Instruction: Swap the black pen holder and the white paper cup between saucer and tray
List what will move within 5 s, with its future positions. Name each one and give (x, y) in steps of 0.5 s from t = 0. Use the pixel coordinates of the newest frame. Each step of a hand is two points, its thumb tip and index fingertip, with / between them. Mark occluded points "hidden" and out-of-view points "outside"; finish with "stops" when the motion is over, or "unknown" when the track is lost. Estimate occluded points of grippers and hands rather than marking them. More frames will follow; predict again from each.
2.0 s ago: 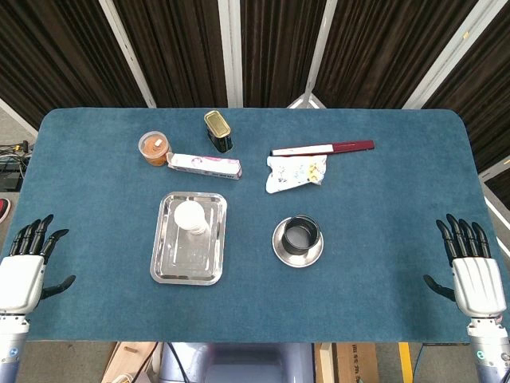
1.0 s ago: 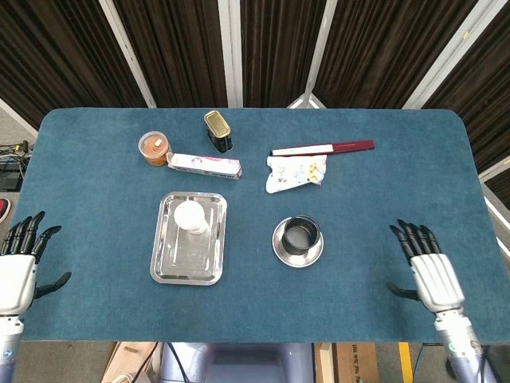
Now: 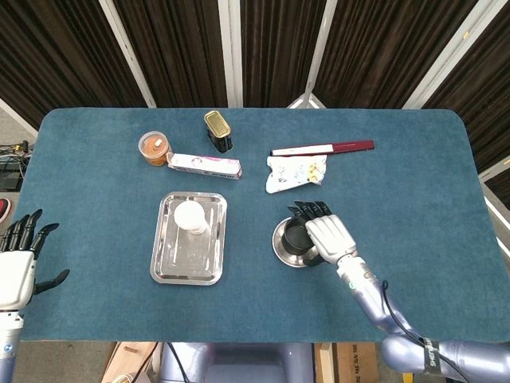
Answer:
black pen holder: (300, 235) (300, 236) (300, 236) (286, 226) (251, 220) (245, 219) (249, 216) stops
left robot hand: (69, 271)/(58, 225) (65, 268)/(53, 223) (67, 269)/(55, 223) (64, 268)/(52, 221) (61, 266)/(48, 220) (57, 264)/(42, 218) (55, 264)/(41, 218) (56, 264)/(41, 218) (80, 267)/(73, 212) (144, 257)/(154, 203) (179, 247)/(194, 198)
right robot hand: (304, 262)/(288, 207) (297, 255)/(282, 205) (301, 253)/(289, 214) (287, 244)/(276, 205) (253, 239)/(239, 200) (247, 237)/(234, 197) (255, 234)/(237, 194) (261, 239)/(238, 188) (379, 243)/(382, 183) (417, 280)/(427, 223) (429, 285)/(443, 229)

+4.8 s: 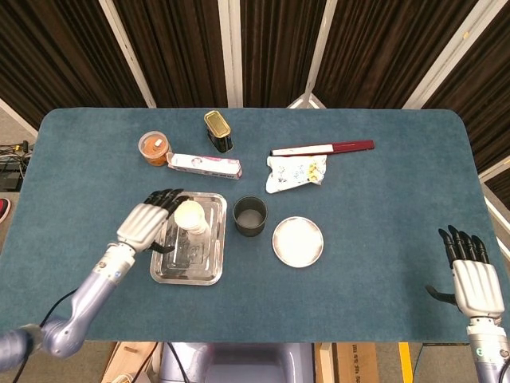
white paper cup: (191, 217) (191, 217) (191, 218) (192, 219) (222, 255) (237, 257) (249, 259) stops
left robot hand: (174, 248)/(189, 197) (187, 245)/(201, 199) (192, 237)/(203, 205) (196, 231)/(205, 210) (222, 268)/(237, 246) (235, 274)/(254, 251) (244, 281)/(268, 255) (249, 286)/(276, 253) (260, 267)/(284, 229) (257, 244)/(278, 205) (250, 237)/(269, 198)
right robot hand: (426, 286)/(439, 230) (432, 283)/(448, 227) (431, 281)/(449, 226) (432, 279)/(451, 224) (436, 278)/(458, 223) (443, 276)/(469, 221) (448, 275)/(477, 220) stops

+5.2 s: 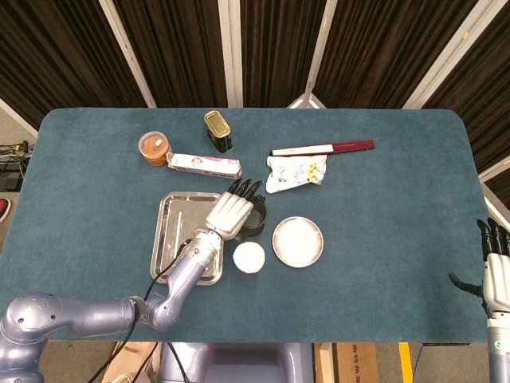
black pen holder: (250, 216) (256, 215) (251, 215) (249, 216) (241, 216) (212, 208) (189, 211) (182, 221) stops
left robot hand: (248, 236)/(265, 199) (253, 237)/(273, 201) (254, 237)/(274, 200) (258, 237)/(275, 206) (246, 234)/(260, 208) (218, 225)/(232, 198) (197, 226)/(207, 201) (191, 236)/(202, 210) (183, 241)/(200, 202) (140, 241)/(149, 199) (79, 273)/(75, 229)
right robot hand: (449, 274)/(478, 220) (448, 273)/(477, 219) (449, 274)/(478, 220) (449, 274)/(478, 221) (446, 274)/(476, 220) (446, 274)/(476, 221) (445, 274)/(475, 221) (445, 274)/(475, 220) (445, 275)/(473, 221) (416, 275)/(430, 220) (321, 276)/(305, 218)

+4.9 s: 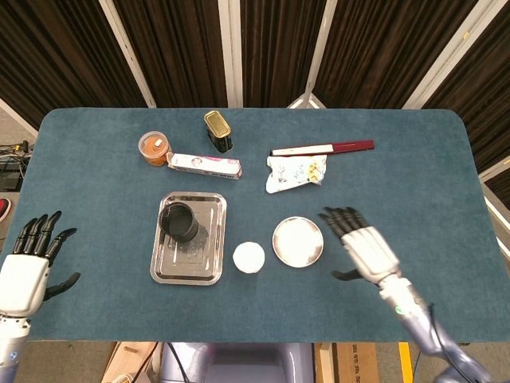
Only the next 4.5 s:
white paper cup: (249, 258) (249, 258) (249, 258) (249, 258) (258, 255) (293, 236) (300, 235) (296, 233) stops
left robot hand: (80, 274)/(76, 230) (76, 268)/(70, 223) (76, 263)/(69, 219) (74, 261)/(64, 217) (72, 260)/(61, 217) (74, 261)/(63, 218) (76, 262)/(65, 219) (74, 262)/(63, 219) (76, 272)/(69, 229) (77, 280)/(73, 236)
right robot hand: (332, 273)/(320, 215) (275, 287)/(248, 231) (260, 280)/(236, 227) (259, 277)/(240, 241) (265, 272)/(249, 239) (295, 253)/(285, 219) (301, 251)/(294, 217) (312, 252)/(298, 202) (379, 263)/(380, 209) (427, 271)/(441, 215)

